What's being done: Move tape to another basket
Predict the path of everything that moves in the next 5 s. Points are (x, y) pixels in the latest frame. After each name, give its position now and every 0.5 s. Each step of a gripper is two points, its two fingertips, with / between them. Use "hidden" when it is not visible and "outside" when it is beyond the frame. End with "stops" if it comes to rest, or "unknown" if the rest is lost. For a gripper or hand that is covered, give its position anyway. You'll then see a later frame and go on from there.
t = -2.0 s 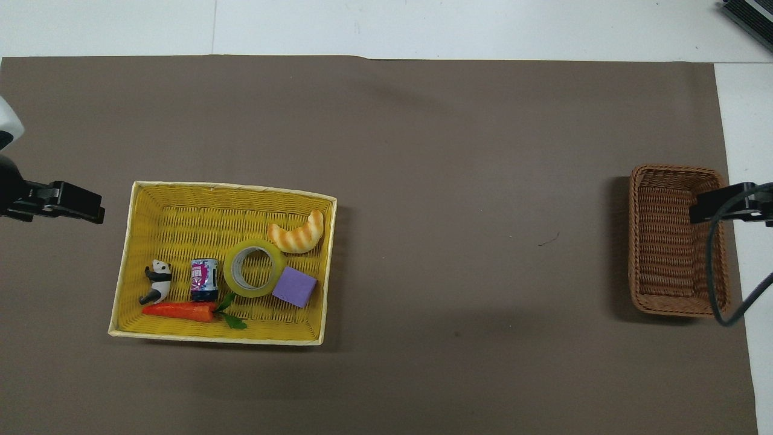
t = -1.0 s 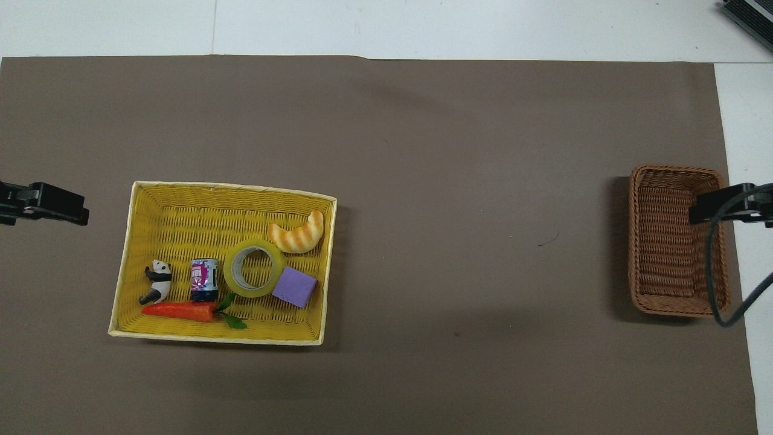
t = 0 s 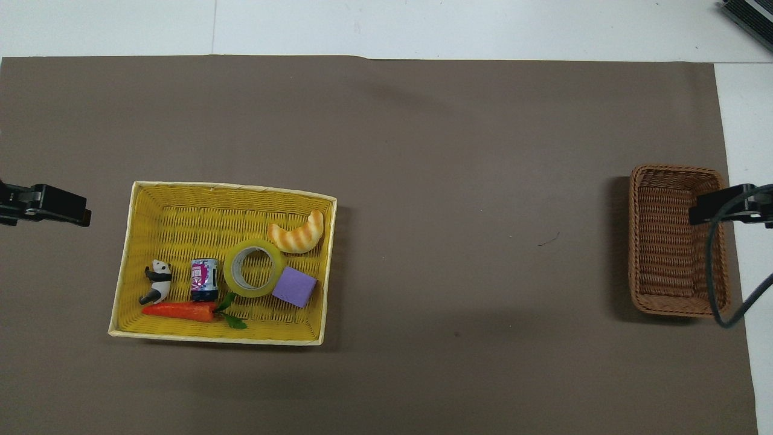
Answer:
yellow tape roll: (254, 268) (254, 268) (254, 268) (254, 268) (254, 268) (254, 268) (254, 268) (254, 268) (258, 274) (255, 268) (224, 240)
purple block: (294, 286) (294, 286) (294, 286) (294, 286) (294, 286) (294, 286) (294, 286) (294, 286) (300, 296) (297, 303) (297, 303)
robot's left gripper: (84, 218)/(15, 217) (99, 228)/(33, 226) (169, 243)/(110, 235) (203, 251)/(151, 242) (226, 253)/(185, 246) (244, 261)/(206, 256) (247, 265)/(214, 262) (258, 275)/(226, 271) (245, 273)/(234, 272) (240, 265)/(230, 264) (205, 237)/(193, 236)

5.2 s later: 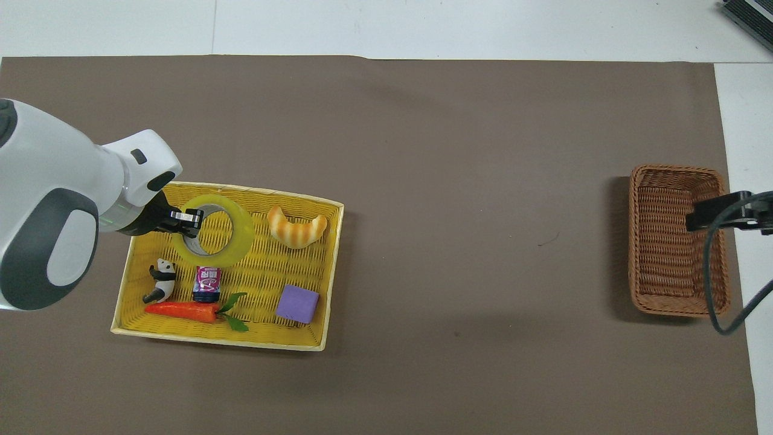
yellow tape roll: (214, 231) (268, 233) (374, 244) (453, 266) (489, 282) (512, 284) (523, 289) (525, 290) (519, 288) (518, 291) (568, 269)
robot's left gripper: (194, 230)/(182, 229) (250, 232)/(239, 231) (353, 240)/(342, 240) (438, 264)/(427, 264) (475, 286)/(463, 284) (489, 276)/(477, 275) (503, 282)/(491, 283) (505, 269)/(472, 275) (473, 291)/(426, 300) (388, 263)/(347, 278) (296, 231)/(256, 249)
robot's right gripper: (759, 225)/(690, 223) (721, 225)/(655, 223) (574, 239)/(516, 231) (526, 244)/(472, 234) (525, 248)/(472, 239) (524, 248)/(480, 241) (525, 249)/(493, 248) (530, 252)/(498, 250) (530, 253)/(498, 250) (530, 258)/(498, 256) (566, 242)/(537, 238)

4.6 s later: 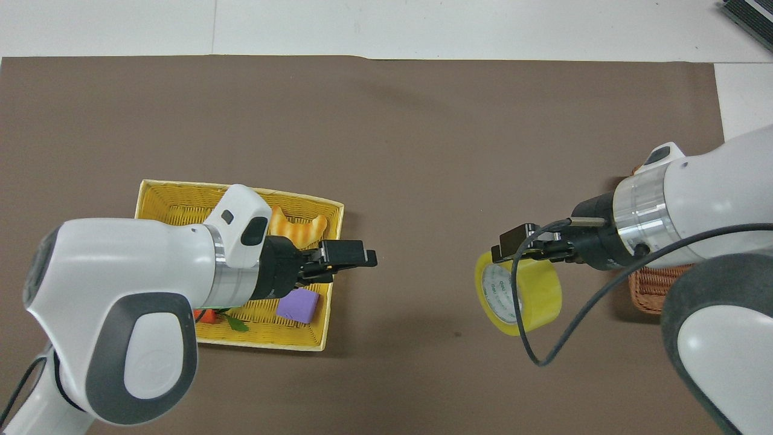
yellow tape roll: (518, 291) (578, 264) (661, 243) (721, 229) (711, 229) (694, 232) (683, 236) (679, 237) (686, 237) stops
robot's left gripper: (371, 256)/(331, 272) (284, 229)/(243, 246) (209, 220)/(162, 227) (122, 212)/(61, 213) (78, 204)/(12, 211) stops
robot's right gripper: (531, 258)/(499, 256) (586, 234)/(557, 231) (730, 208)/(703, 203) (748, 208)/(729, 199) (727, 210)/(717, 198) (713, 220)/(707, 209) (700, 222)/(696, 213) (712, 223)/(706, 209) (746, 186)/(731, 181) (766, 152)/(725, 150) (736, 155)/(680, 148)

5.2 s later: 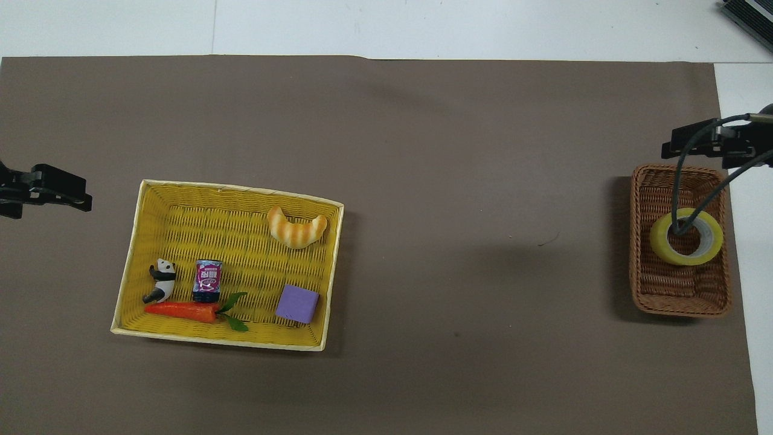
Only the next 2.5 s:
robot's left gripper: (85, 203)/(19, 210) (89, 200)/(22, 206) (84, 200)/(17, 207) (83, 191)/(16, 194) (70, 191)/outside (68, 191)/outside
robot's right gripper: (720, 162)/(662, 153) (690, 176)/(629, 163) (769, 206)/(697, 191) outside/(715, 214) outside/(720, 222) outside/(719, 226)

